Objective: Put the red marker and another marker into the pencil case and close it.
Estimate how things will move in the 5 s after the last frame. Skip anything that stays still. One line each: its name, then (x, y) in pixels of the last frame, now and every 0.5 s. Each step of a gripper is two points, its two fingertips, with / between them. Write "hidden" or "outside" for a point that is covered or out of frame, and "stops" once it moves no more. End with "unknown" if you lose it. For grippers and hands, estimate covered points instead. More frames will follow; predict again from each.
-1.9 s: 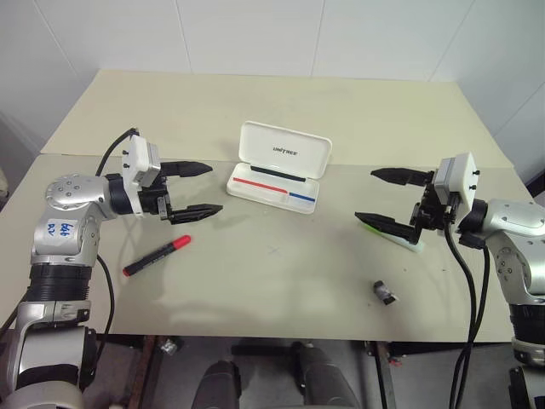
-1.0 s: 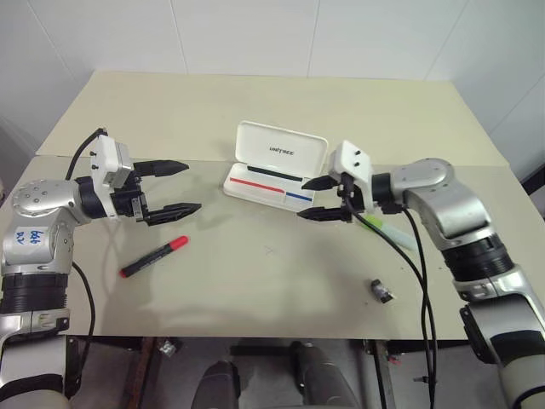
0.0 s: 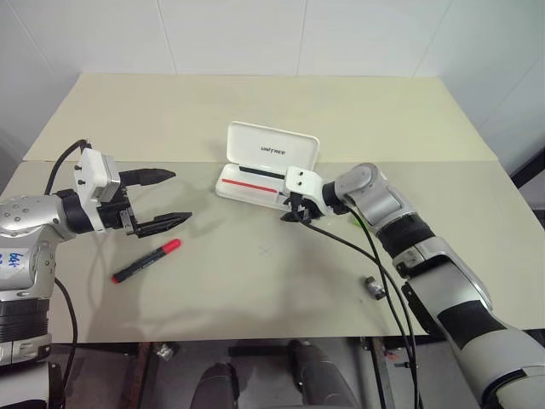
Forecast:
white pencil case: (267, 166) (264, 175) (272, 211) (277, 225) (277, 220) (277, 217) (272, 220) (273, 219) (273, 220) (273, 224) (273, 228)
left gripper: (176, 174)/(192, 214) (182, 172)/(196, 213) (204, 199)/(211, 242) (213, 207)/(216, 251) (210, 208)/(212, 253) (206, 208)/(209, 253) (209, 208)/(211, 252) (217, 198)/(219, 241) (256, 199)/(261, 236) (268, 215)/(277, 247) (261, 232)/(268, 265)
right gripper: (283, 203)/(280, 218) (288, 211)/(286, 219) (303, 246)/(303, 253) (306, 256)/(308, 267) (305, 246)/(307, 261) (303, 239)/(303, 263) (292, 209)/(288, 249) (299, 174)/(295, 213) (302, 170)/(295, 209) (303, 176)/(292, 215) (305, 177)/(295, 217)

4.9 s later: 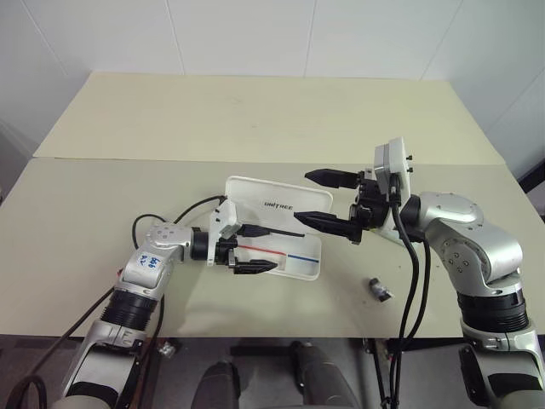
red and black marker: (152, 257) (151, 258) (150, 258) (150, 258) (152, 256) (172, 243) (230, 233) (271, 229) (274, 234) stops
left gripper: (271, 232)/(278, 265) (223, 232)/(231, 265) (175, 232)/(185, 265) (145, 241)/(156, 269) (145, 252)/(152, 269) (165, 242)/(169, 253) (222, 230)/(223, 242) (265, 223)/(263, 236) (272, 224)/(269, 241) (280, 218)/(276, 246) (261, 195)/(255, 236)
right gripper: (304, 176)/(293, 215) (308, 183)/(301, 225) (312, 191)/(309, 235) (314, 194)/(312, 239) (314, 192)/(310, 236) (320, 192)/(313, 236) (338, 194)/(328, 235) (350, 197)/(336, 237) (352, 196)/(336, 236) (353, 194)/(336, 233) (379, 203)/(362, 235)

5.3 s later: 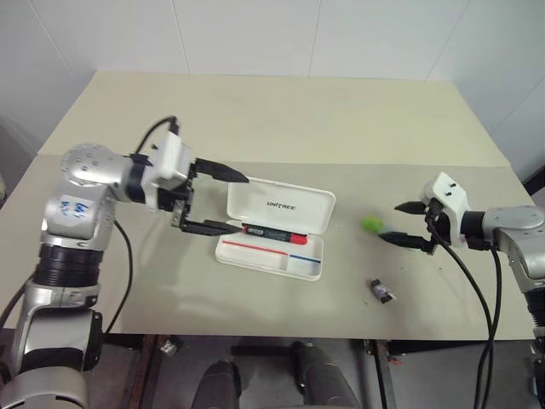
green-capped highlighter: (392, 234) (391, 226) (390, 216) (339, 226) (277, 240) (254, 249) (248, 252) (248, 258) stops
left gripper: (250, 181)/(243, 229) (232, 177)/(229, 224) (217, 179)/(217, 224) (209, 185)/(209, 229) (204, 193)/(204, 237) (200, 195)/(202, 238) (199, 193)/(203, 237) (199, 191)/(203, 235) (216, 192)/(216, 236) (244, 210)/(240, 256) (250, 215)/(244, 261)
right gripper: (394, 208)/(377, 235) (396, 212)/(385, 234) (395, 207)/(387, 225) (346, 219)/(340, 237) (285, 233)/(279, 252) (260, 242)/(255, 259) (253, 245)/(250, 262) (244, 218)/(236, 252) (294, 215)/(285, 249) (377, 245)/(362, 278) (393, 258)/(372, 290)

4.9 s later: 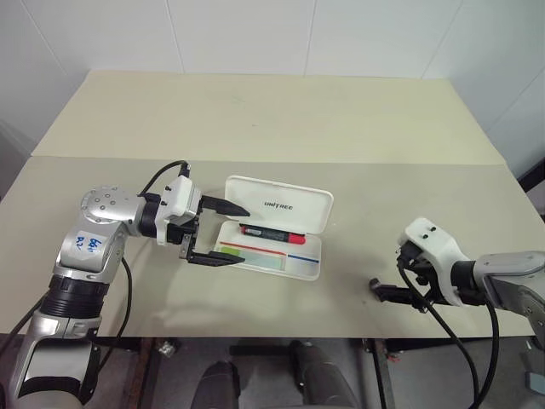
small dark eraser: (379, 290) (376, 283) (369, 276) (343, 244) (307, 259) (300, 264) stops
left gripper: (250, 215)/(245, 260) (248, 216)/(241, 263) (247, 217)/(239, 263) (229, 218)/(222, 264) (220, 220)/(216, 264) (220, 217)/(217, 262) (220, 215)/(217, 258) (219, 206)/(218, 233) (219, 198)/(219, 208) (229, 173)/(229, 177) (235, 172)/(235, 176)
right gripper: (395, 254)/(371, 291) (387, 268)/(373, 288) (375, 273)/(367, 282) (350, 239)/(344, 250) (315, 253)/(311, 264) (307, 256)/(302, 271) (306, 241)/(299, 278) (319, 224)/(312, 264) (332, 207)/(324, 251) (339, 195)/(332, 239) (341, 190)/(331, 231)

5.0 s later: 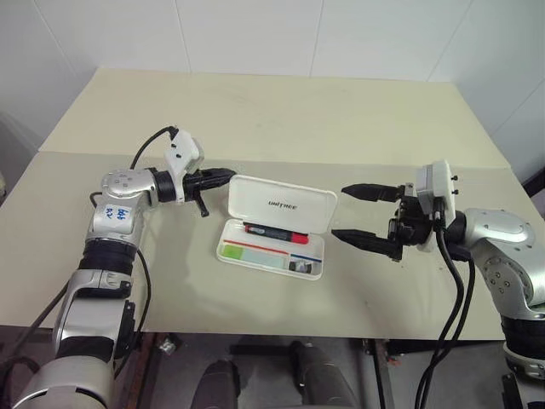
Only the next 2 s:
white pencil case: (276, 228) (275, 248) stops
left gripper: (236, 172)/(235, 176) (250, 223)/(250, 227) (262, 250)/(262, 253) (225, 226)/(230, 244) (192, 211)/(204, 245)
right gripper: (341, 190)/(331, 231) (341, 186)/(330, 227) (341, 189)/(328, 229) (346, 199)/(334, 240) (354, 203)/(341, 244)

